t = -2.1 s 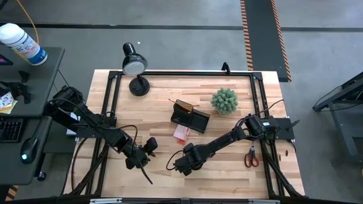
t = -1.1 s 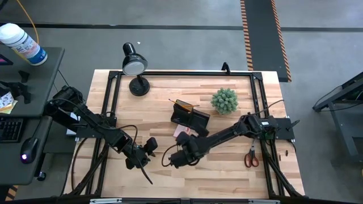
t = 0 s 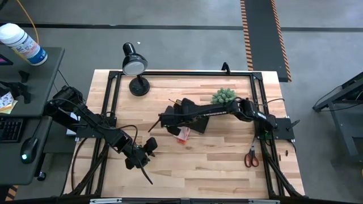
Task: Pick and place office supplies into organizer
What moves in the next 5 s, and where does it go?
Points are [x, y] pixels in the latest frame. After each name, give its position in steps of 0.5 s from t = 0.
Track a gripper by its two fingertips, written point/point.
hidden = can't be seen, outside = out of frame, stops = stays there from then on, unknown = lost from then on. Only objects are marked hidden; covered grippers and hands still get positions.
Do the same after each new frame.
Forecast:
robot's left gripper: [154, 156]/[150, 160] [153, 156]/[149, 159] [153, 155]/[148, 159] [153, 155]/[148, 159] [153, 155]/[149, 159] [153, 155]/[149, 159] [153, 156]/[149, 160] [153, 155]/[149, 159] [154, 157]/[150, 160] [159, 151]/[155, 155] [163, 138]/[162, 144]
robot's right gripper: [179, 116]/[179, 116] [183, 113]/[183, 113] [182, 115]/[183, 114] [183, 120]/[184, 118] [196, 144]/[197, 142] [212, 157]/[213, 155] [206, 150]/[207, 150] [189, 143]/[190, 142] [186, 142]/[188, 136] stops

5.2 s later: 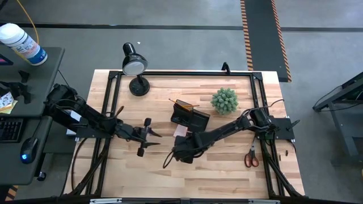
robot's right gripper: [185, 143]/[187, 138] [181, 142]/[182, 137] [180, 144]/[181, 138] [181, 145]/[182, 139] [184, 143]/[186, 137] [183, 147]/[184, 140] [181, 153]/[183, 147] [182, 150]/[183, 143] [182, 152]/[183, 143] [183, 149]/[184, 143] [184, 149]/[186, 141]

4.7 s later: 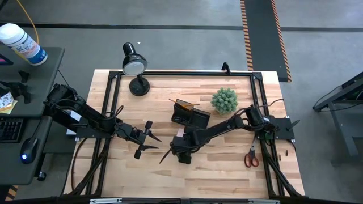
robot's right gripper: [184, 148]/[185, 142] [184, 150]/[186, 141] [183, 150]/[184, 141] [182, 155]/[183, 146] [181, 152]/[182, 144] [182, 153]/[183, 147] [183, 151]/[183, 149] [183, 143]/[183, 141] [184, 139]/[184, 137] [183, 126]/[184, 124] [185, 119]/[185, 117]

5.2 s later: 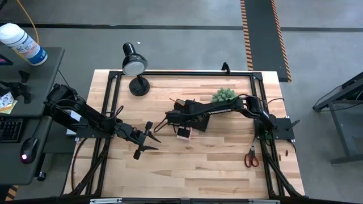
robot's right gripper: [185, 120]/[186, 118] [185, 122]/[186, 117] [185, 126]/[186, 119] [185, 134]/[186, 127] [196, 135]/[199, 129] [209, 138]/[211, 132] [205, 144]/[207, 139] [209, 135]/[212, 132] [214, 133]/[218, 130] [190, 135]/[193, 134] [188, 132]/[192, 132]

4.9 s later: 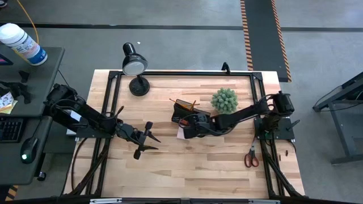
pink sticky note pad: [184, 133] [184, 133] [184, 133] [184, 133] [188, 130] [191, 127] [195, 124] hidden hidden hidden hidden
robot's left gripper: [160, 143]/[158, 149] [160, 143]/[158, 149] [160, 143]/[158, 149] [160, 143]/[158, 149] [160, 143]/[158, 149] [160, 143]/[158, 149] [161, 142]/[159, 148] [157, 126]/[159, 131] [154, 122]/[156, 127] stops
robot's right gripper: [189, 133]/[192, 132] [186, 132]/[190, 132] [188, 132]/[190, 132] [189, 134]/[189, 133] [187, 139]/[187, 139] [198, 124]/[198, 124] [201, 119]/[201, 119] [201, 119]/[201, 119] [199, 115]/[199, 115] stops

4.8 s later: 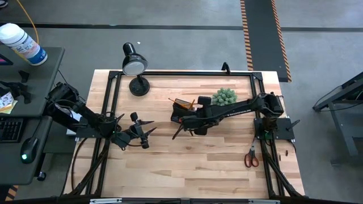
robot's right gripper: [200, 112]/[200, 112] [199, 113]/[199, 113] [198, 114]/[198, 114] [199, 114]/[199, 114] [199, 117]/[199, 117] [199, 119]/[199, 116] [207, 124]/[208, 119] [225, 149]/[228, 144] [248, 160]/[252, 156] [249, 167]/[253, 164] [252, 163]/[256, 161]

